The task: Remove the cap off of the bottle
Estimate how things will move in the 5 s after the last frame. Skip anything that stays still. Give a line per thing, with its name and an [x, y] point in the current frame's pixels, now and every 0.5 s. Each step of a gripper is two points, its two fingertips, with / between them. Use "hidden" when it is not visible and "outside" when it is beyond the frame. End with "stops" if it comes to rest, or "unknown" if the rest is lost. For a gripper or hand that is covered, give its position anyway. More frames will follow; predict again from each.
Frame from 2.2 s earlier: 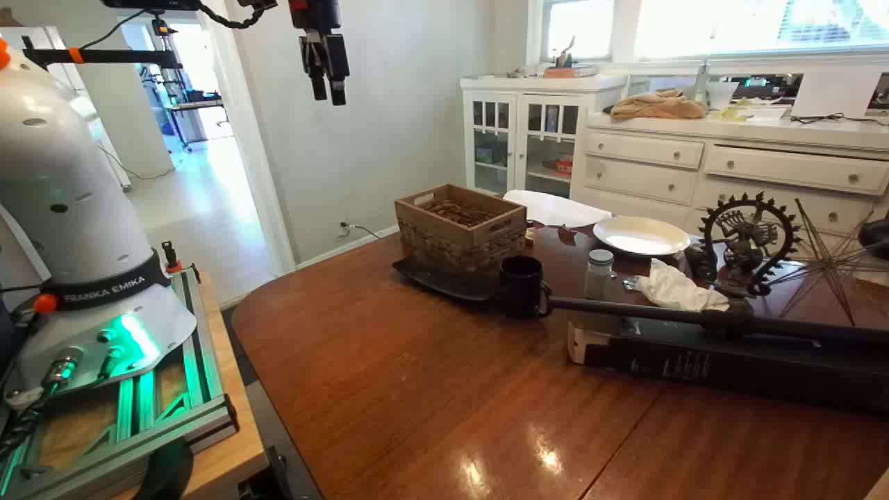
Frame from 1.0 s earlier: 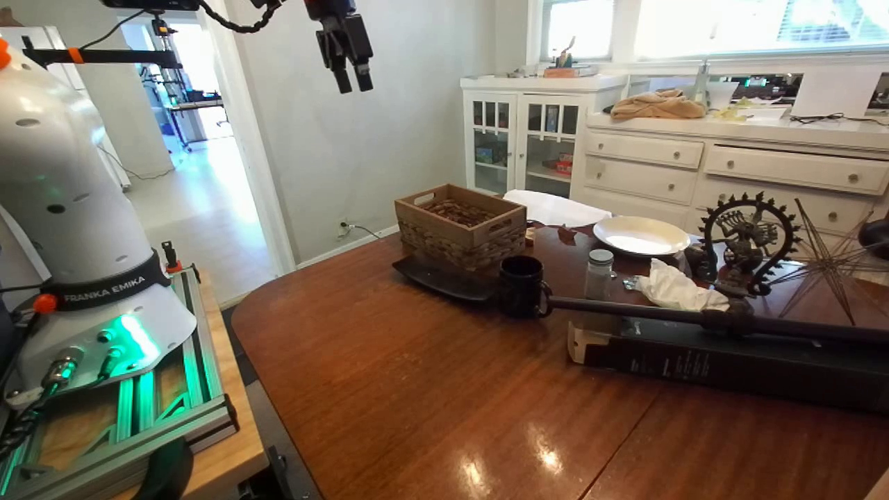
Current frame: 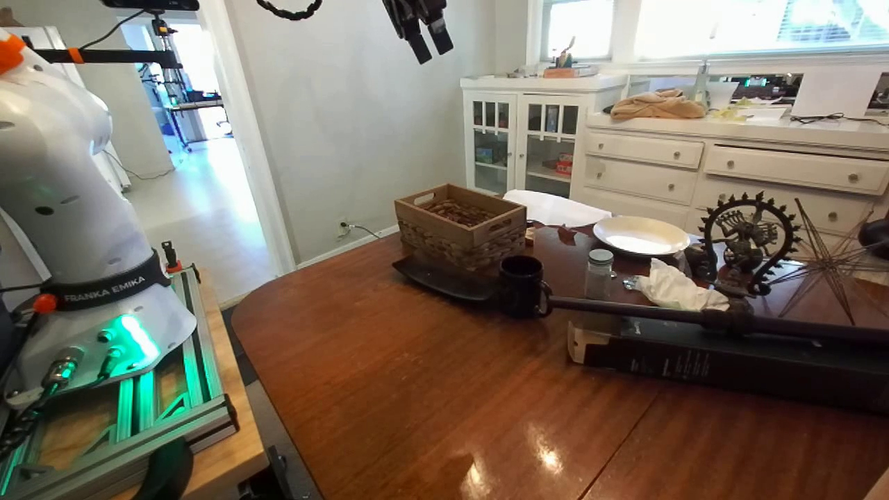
gripper: [448, 51]/[428, 61] [483, 67]/[472, 70] [510, 101]/[503, 89] [514, 102]/[508, 87] [514, 101]/[508, 87] [524, 130]/[525, 112] [532, 147]/[533, 128] [536, 161]/[532, 143] [547, 178]/[535, 158] [554, 182]/[542, 162] [569, 210]/[552, 190]

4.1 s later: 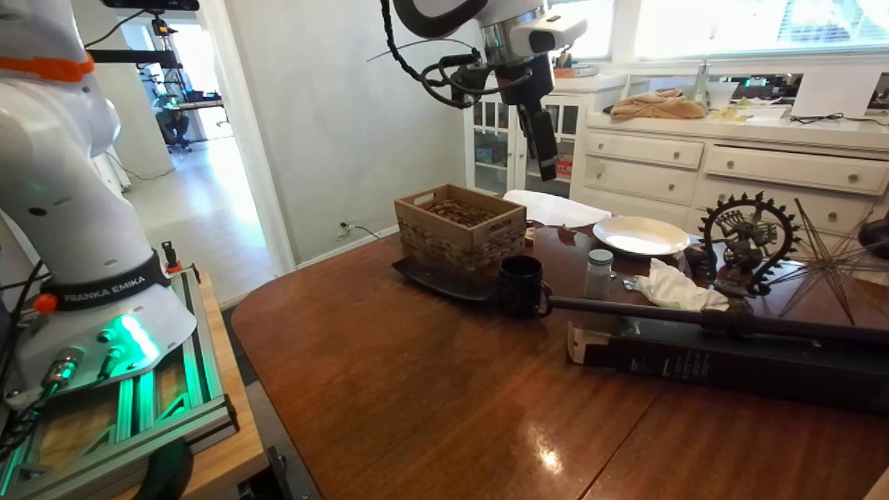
gripper: [550, 179]/[538, 159] [556, 184]/[543, 164] [571, 214]/[552, 194] [588, 235]/[565, 215] [597, 247]/[574, 225] [601, 255]/[577, 233] [609, 265]/[584, 242] [615, 267]/[592, 244] [617, 266]/[595, 242] [622, 254]/[599, 232] [618, 256]/[595, 233]

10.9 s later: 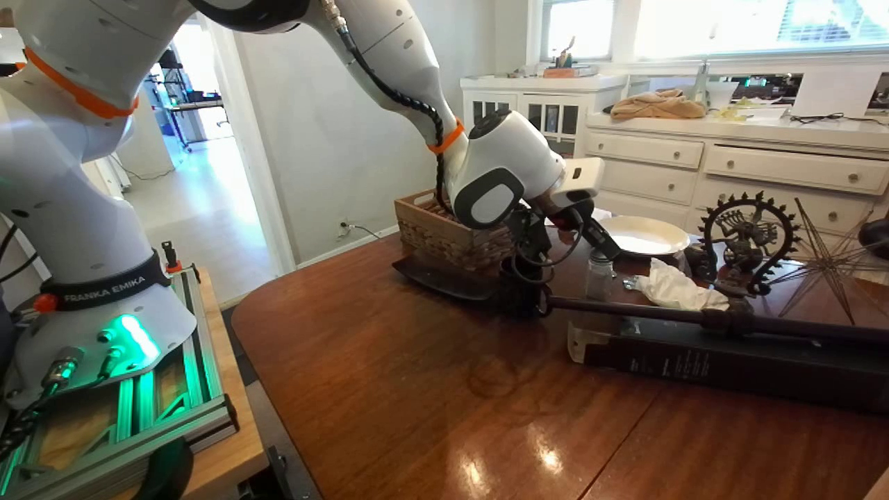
silver bottle cap: [600, 257] [601, 256] [604, 247] [607, 238] [588, 237] [567, 236] [544, 252] [521, 275] [502, 300] [479, 332] [465, 368]
gripper: [618, 259]/[606, 248] [619, 257]/[607, 247] [621, 251]/[608, 241] [626, 241]/[614, 231] [611, 239]/[598, 229] [586, 241]/[572, 231] [562, 257]/[549, 245] [542, 285]/[529, 271] [525, 307]/[509, 293] [496, 342]/[479, 326] [483, 376]/[468, 358]

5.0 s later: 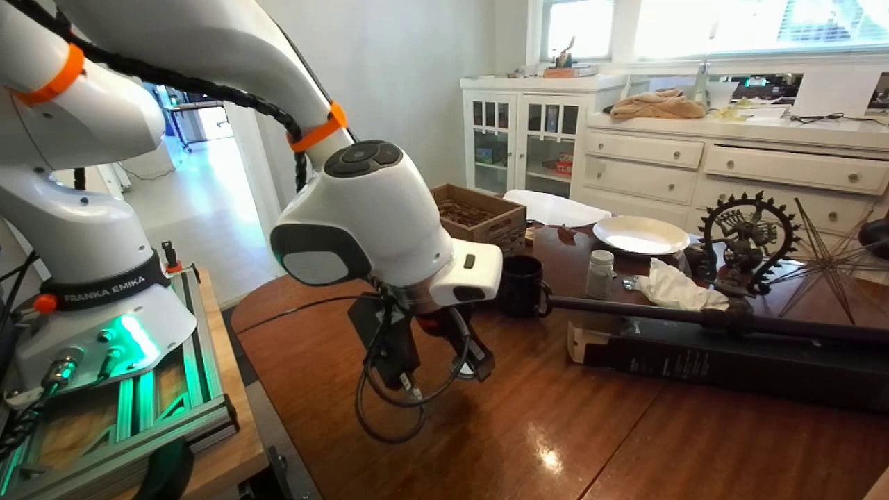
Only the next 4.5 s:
silver bottle cap: [465, 368] [461, 377] [458, 385] stops
gripper: [483, 376]/[468, 358] [476, 398]/[460, 380] [475, 395]/[459, 379] [479, 391]/[460, 372] [489, 375]/[461, 347] [480, 369]/[456, 333] [494, 342]/[470, 309] [508, 311]/[479, 283] [512, 298]/[481, 271] [509, 291]/[477, 265]

